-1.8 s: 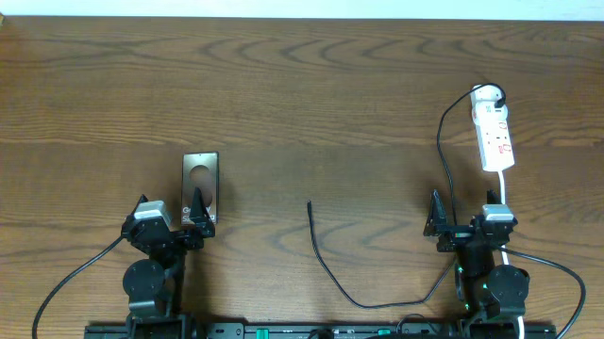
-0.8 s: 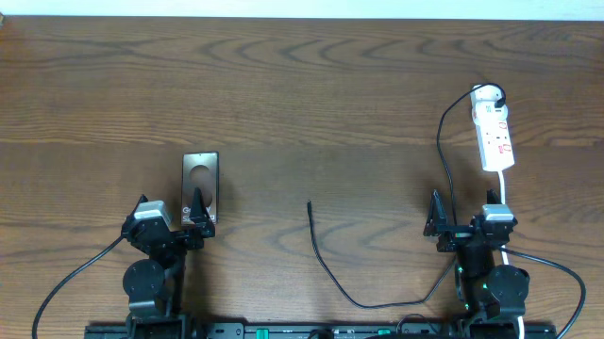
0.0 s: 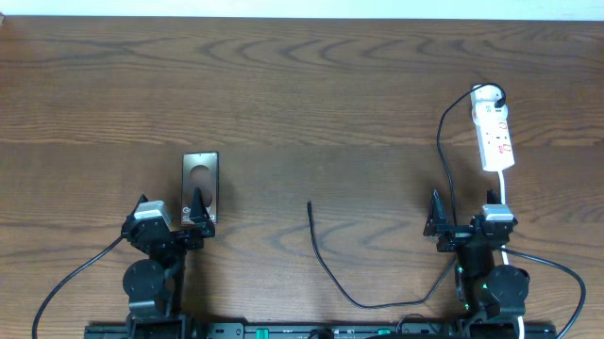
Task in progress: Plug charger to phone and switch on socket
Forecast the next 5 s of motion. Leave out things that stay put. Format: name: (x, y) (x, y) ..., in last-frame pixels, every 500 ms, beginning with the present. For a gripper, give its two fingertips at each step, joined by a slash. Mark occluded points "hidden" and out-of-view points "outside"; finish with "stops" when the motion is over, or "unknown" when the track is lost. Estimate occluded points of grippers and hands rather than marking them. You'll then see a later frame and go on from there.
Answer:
robot's left gripper: (151, 197)/(199, 192) (151, 197)/(199, 192) (151, 197)/(199, 192) (157, 198)/(205, 194) (150, 167)/(200, 162) (155, 164)/(204, 158) (163, 179)/(209, 173) (163, 173)/(209, 168) (169, 175)/(213, 170) (182, 175)/(225, 173) (185, 185)/(227, 183)

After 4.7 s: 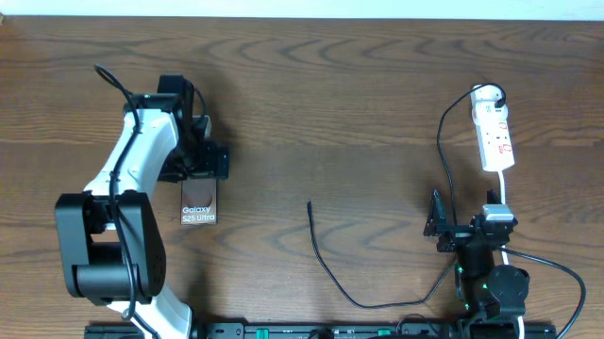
robot's left gripper: (183, 178)/(226, 176) (186, 186)/(227, 185) (179, 186)/(222, 185) (181, 194)/(222, 194) (182, 191)/(223, 191) (182, 188)/(223, 188) (183, 191)/(224, 190) stops

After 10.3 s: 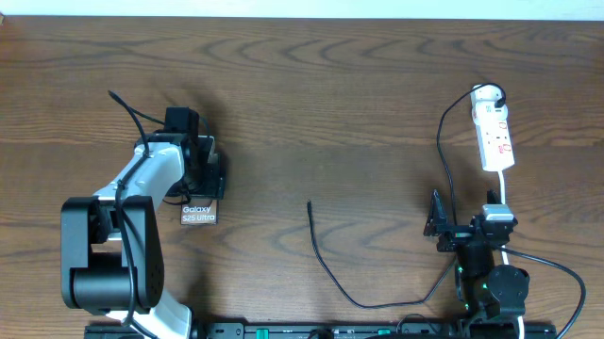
Galaxy S25 Ultra phone: (200, 188) (200, 188) (199, 188) (199, 188) (199, 188) (199, 188) (205, 186) (220, 178) (236, 169) (254, 159) (270, 155)
robot's left gripper: (189, 191)/(220, 193) (189, 191)/(220, 193) (190, 191)/(219, 193) (190, 191)/(220, 193) (190, 191)/(220, 193) (190, 191)/(219, 193) (195, 190)/(224, 192) (198, 178)/(228, 178) (224, 173)/(249, 164) (248, 168)/(264, 147) (268, 167)/(273, 136)

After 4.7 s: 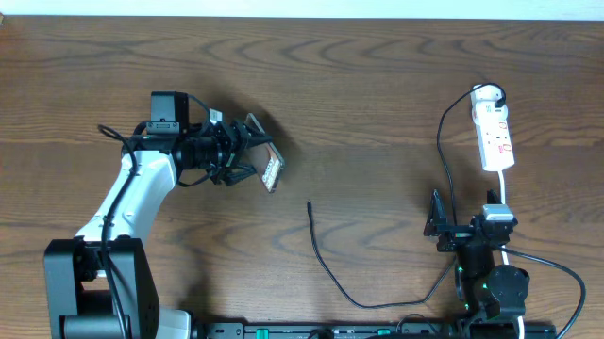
Galaxy S25 Ultra phone: (263, 153) (274, 155) (278, 158) (273, 158) (267, 157) (265, 157) (264, 157) (257, 157) (245, 161) (233, 171) (240, 175)
robot's left gripper: (258, 165)/(269, 139) (273, 168)/(276, 135) (278, 169)/(279, 134) (275, 168)/(276, 133) (266, 167)/(269, 134) (264, 167)/(268, 134) (264, 167)/(268, 134) (257, 166)/(262, 135) (241, 176)/(248, 145) (230, 184)/(237, 153) (241, 189)/(247, 158)
robot's right gripper: (436, 192)/(487, 192) (436, 192)/(487, 192) (436, 192)/(487, 192) (436, 192)/(487, 192) (436, 192)/(487, 192) (438, 190)/(490, 190) (421, 188)/(469, 177) (372, 149)/(393, 131) (299, 167)/(307, 158) (293, 162)/(315, 167) (272, 172)/(297, 179)

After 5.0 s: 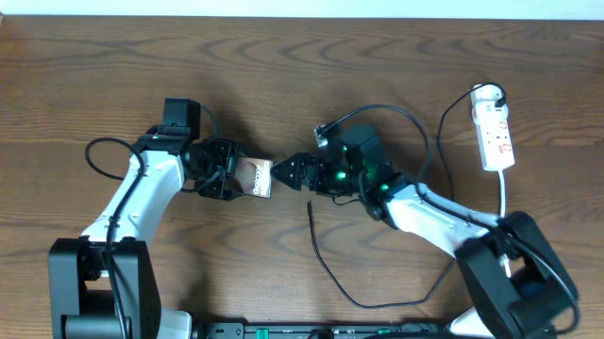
Galaxy S25 Ultra phone: (240, 175) (245, 179) (253, 185) (257, 188) (261, 189) (261, 189) (261, 189) (261, 190) (261, 190) (270, 160) (278, 134)
robot's left gripper: (241, 189)/(247, 158) (246, 192)/(253, 162) (252, 200)/(259, 169) (257, 201)/(263, 170) (262, 204)/(271, 173) (263, 204)/(271, 173) (263, 204)/(271, 173) (263, 204)/(271, 173) (267, 208)/(278, 169) (250, 175)/(265, 139) (252, 144)/(266, 112)
robot's right gripper: (272, 172)/(297, 179) (260, 184)/(282, 186) (254, 189)/(277, 190) (252, 192)/(270, 194) (255, 190)/(269, 192) (257, 190)/(268, 192) (260, 190)/(266, 191) (265, 190)/(265, 190) (264, 191)/(265, 191) (280, 174)/(280, 174) (286, 126)/(286, 126)

